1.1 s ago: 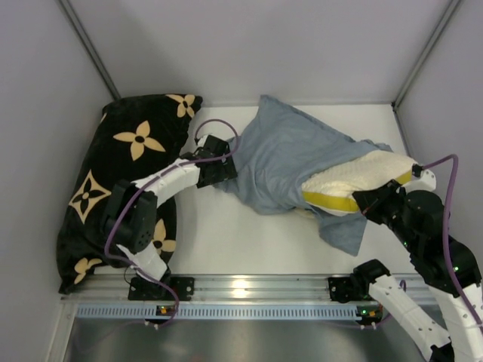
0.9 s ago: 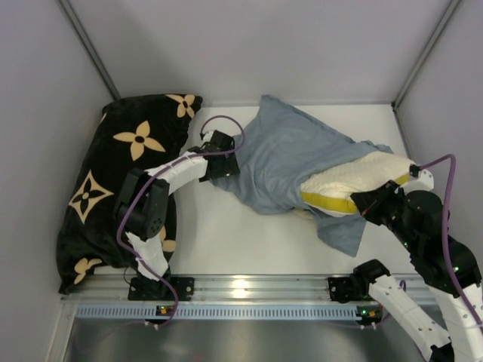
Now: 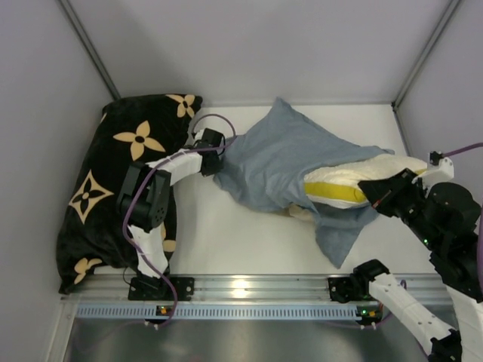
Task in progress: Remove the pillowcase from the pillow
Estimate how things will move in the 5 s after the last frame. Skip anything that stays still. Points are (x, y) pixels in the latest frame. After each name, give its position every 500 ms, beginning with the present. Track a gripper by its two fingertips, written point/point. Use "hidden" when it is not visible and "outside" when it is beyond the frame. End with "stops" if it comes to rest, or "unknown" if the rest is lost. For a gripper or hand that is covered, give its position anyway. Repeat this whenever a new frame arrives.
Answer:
blue patchwork pillowcase: (294, 170) (290, 184) (280, 186) (268, 185) (267, 190) (259, 198) (244, 200) (231, 198) (209, 198) (191, 198) (182, 197)
cream pillow with yellow band: (335, 176) (337, 175) (323, 180) (306, 183) (314, 183) (315, 184) (312, 186) (310, 188) (309, 187) (309, 185) (311, 179)
robot's left gripper: (214, 172)/(214, 172) (202, 143)/(202, 143) (198, 133)/(198, 133) (184, 132)/(184, 132) (156, 140)/(156, 140) (128, 137)/(128, 137) (102, 141)/(102, 141) (82, 147)/(82, 147) (54, 151)/(54, 151) (14, 165)/(14, 165) outside
robot's right gripper: (362, 181)/(363, 182) (393, 153)/(394, 154) (369, 166)/(370, 166) (361, 181)/(362, 182) (389, 168)/(389, 169) (392, 167)/(393, 168) (393, 167)/(394, 168) (400, 167)/(401, 168) (403, 165)/(404, 166) (401, 161)/(402, 161) (421, 152)/(422, 153)

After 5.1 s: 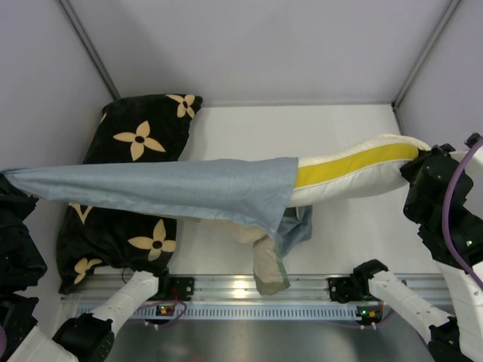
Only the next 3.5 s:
blue patchwork pillowcase: (181, 197) (175, 190) (148, 232) (161, 231) (178, 225) (194, 213) stops
cream pillow with yellow band: (312, 178) (311, 168) (341, 179) (330, 173) (297, 183) (277, 193) stops
robot's left gripper: outside outside outside (23, 154)/(23, 154) (205, 127)/(205, 127) (228, 139)/(228, 139) (222, 134)/(246, 128) (209, 147)/(233, 141)
robot's right gripper: (422, 150)/(423, 151) (434, 139)/(435, 139) (439, 139)/(440, 140) (431, 138)/(432, 139) (384, 162)/(384, 163) (342, 203)/(346, 206) (334, 199)/(353, 213) (344, 183)/(365, 197)

